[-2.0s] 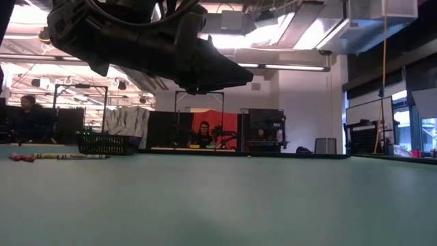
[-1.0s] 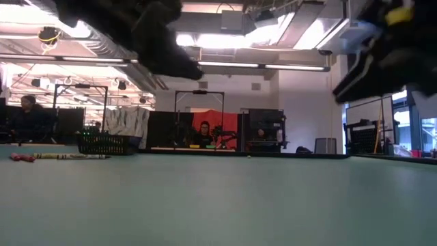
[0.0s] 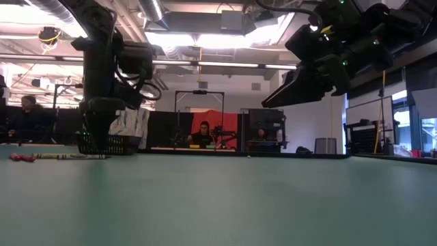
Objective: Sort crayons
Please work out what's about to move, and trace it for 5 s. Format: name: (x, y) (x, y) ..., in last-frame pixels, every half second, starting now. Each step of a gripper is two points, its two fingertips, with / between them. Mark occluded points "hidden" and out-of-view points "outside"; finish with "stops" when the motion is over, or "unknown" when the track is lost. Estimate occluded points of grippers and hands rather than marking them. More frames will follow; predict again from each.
gray-wrapped crayon: (83, 156) (83, 156) (92, 146) (45, 101) hidden hidden hidden hidden hidden hidden hidden
robot's left gripper: (99, 148)/(101, 149) (94, 162)/(95, 162) (109, 151)/(109, 151) (81, 106)/(80, 106) outside outside outside (75, 91)/(74, 88) (52, 129)/(41, 130) (38, 144)/(25, 145) (30, 159)/(16, 161)
robot's right gripper: (267, 105)/(263, 105) (267, 133)/(261, 133) (265, 131)/(258, 131) (266, 132)/(259, 132) (266, 132)/(259, 132) (265, 131)/(259, 131) (264, 130)/(258, 130) (264, 130)/(258, 130) (264, 130)/(258, 130) (263, 128)/(257, 129) (262, 126)/(256, 126)

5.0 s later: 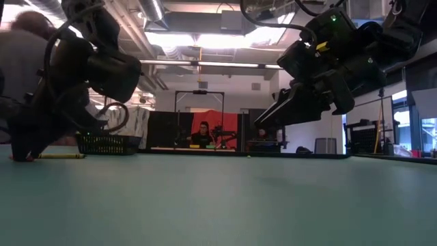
red crayon: (17, 157) (14, 158) (83, 140) (143, 116) (188, 81) (234, 47) (245, 59) (351, 28) hidden hidden hidden
red crayon: (26, 158) (14, 159) (27, 160) (46, 162) (72, 162) (98, 163) (105, 163) stops
robot's left gripper: (30, 159)/(16, 161) (27, 163)/(23, 163) (79, 145)/(78, 145) (188, 103)/(187, 103) (223, 46)/(223, 46) (239, 30)/(239, 29) (239, 42)/(239, 41) (237, 51)/(235, 43) (238, 49)/(238, 42) (238, 50)/(239, 43) (237, 61)/(238, 55)
robot's right gripper: (262, 126)/(256, 126) (261, 125)/(256, 126) (263, 128)/(257, 128) (250, 104)/(245, 110) (248, 63)/(239, 78) (234, 50)/(228, 63) (227, 66)/(226, 68) (330, 57)/(327, 59) outside outside outside

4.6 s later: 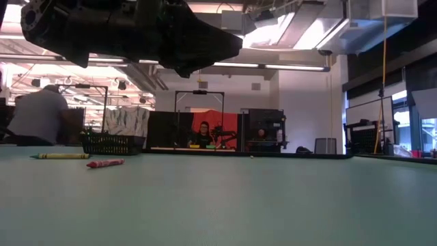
red crayon: (106, 163) (106, 163) (106, 163) (106, 163) (104, 163) (100, 163) (136, 142) (196, 86) (229, 59) (236, 50) (237, 49)
robot's left gripper: (238, 50)/(239, 43) (234, 72)/(236, 67) (191, 129)/(194, 128) (133, 120)/(138, 121) (110, 160)/(117, 160) (109, 167)/(112, 168) (138, 148)/(138, 148) (220, 72)/(220, 71) (236, 46)/(236, 45) (242, 36)/(243, 36) (242, 34)/(242, 34)
robot's right gripper: outside outside (333, 78)/(332, 72) (315, 102)/(318, 97) (317, 113)/(319, 108) (317, 114)/(319, 109) (316, 115)/(317, 110) (310, 106)/(307, 101) (266, 81)/(262, 88) (214, 56)/(217, 67) (214, 68)/(214, 68)

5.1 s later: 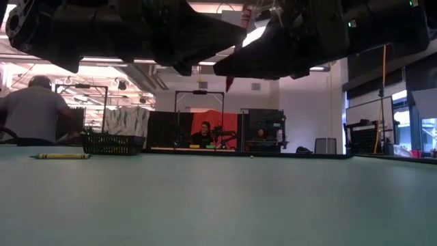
green crayon: (61, 156) (61, 156) (61, 156) (61, 156) (61, 156) (61, 156) (61, 156) (61, 156) (61, 156) (64, 155) (71, 151)
robot's left gripper: (242, 35)/(242, 34) (240, 48)/(240, 40) (240, 51)/(240, 43) (240, 51)/(240, 43) (240, 51)/(240, 44) (240, 50)/(240, 43) (239, 57)/(240, 51) (169, 90)/(169, 86) (82, 128)/(83, 127) (69, 144)/(71, 144) (68, 159)/(68, 161)
robot's right gripper: (215, 69)/(215, 70) (297, 65)/(295, 67) outside outside outside outside outside (348, 126)/(335, 115) (278, 133)/(270, 130) (280, 128)/(271, 130) (283, 131)/(275, 133)

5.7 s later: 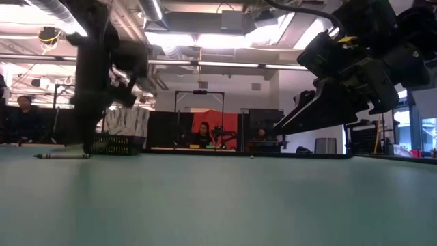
green crayon: (79, 147) (110, 122) (126, 110) (122, 116) hidden hidden hidden hidden hidden hidden hidden
robot's left gripper: (85, 148)/(85, 148) (130, 102)/(130, 102) (130, 109)/(130, 109) (125, 113)/(128, 115) (125, 122)/(127, 123) (87, 141)/(88, 141) (78, 146)/(79, 147) (69, 158)/(69, 159) (71, 160)/(71, 160) (84, 144)/(84, 144) (117, 79)/(117, 79)

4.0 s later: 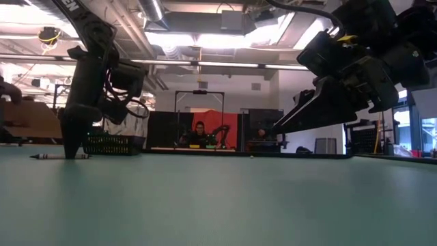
robot's left gripper: (71, 160)/(71, 160) (84, 144)/(84, 144) (117, 79)/(117, 79) outside outside outside outside (60, 0)/outside (129, 48)/(130, 47) (109, 98)/(110, 100) (75, 133)/(77, 134)

